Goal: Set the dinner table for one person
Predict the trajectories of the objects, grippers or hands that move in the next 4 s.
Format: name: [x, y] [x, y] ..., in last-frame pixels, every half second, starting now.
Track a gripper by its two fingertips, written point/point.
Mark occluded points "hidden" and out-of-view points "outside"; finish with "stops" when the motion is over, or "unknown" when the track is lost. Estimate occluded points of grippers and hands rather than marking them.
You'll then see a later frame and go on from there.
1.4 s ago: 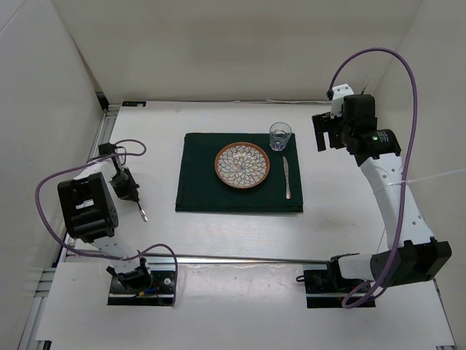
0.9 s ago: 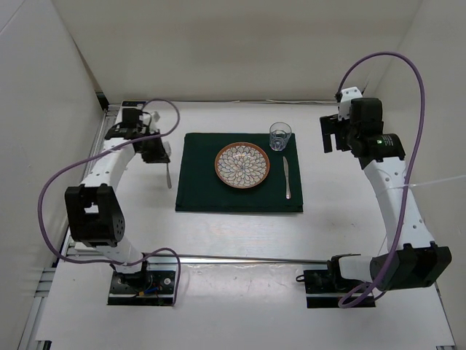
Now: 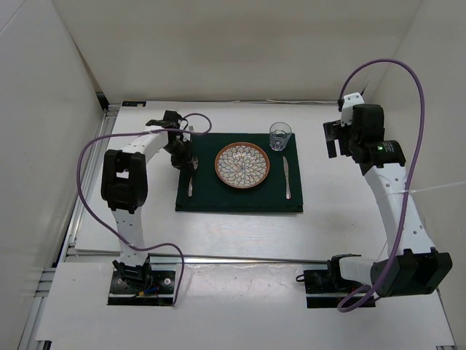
robot's left gripper: [194, 173]/[194, 173] [192, 173]/[193, 173] [195, 173]/[195, 172] [196, 174]/[196, 174] [196, 173]/[196, 173] [193, 174]/[197, 173] [187, 173]/[205, 168] [146, 158]/[167, 154] [114, 171]/[136, 167]
robot's right gripper: [334, 146]/[362, 140] [335, 146]/[362, 140] [336, 146]/[364, 140] [336, 146]/[364, 141] [336, 146]/[364, 141] [335, 147]/[362, 141] [334, 147]/[363, 141] [349, 170]/[376, 171] [354, 174]/[381, 177]

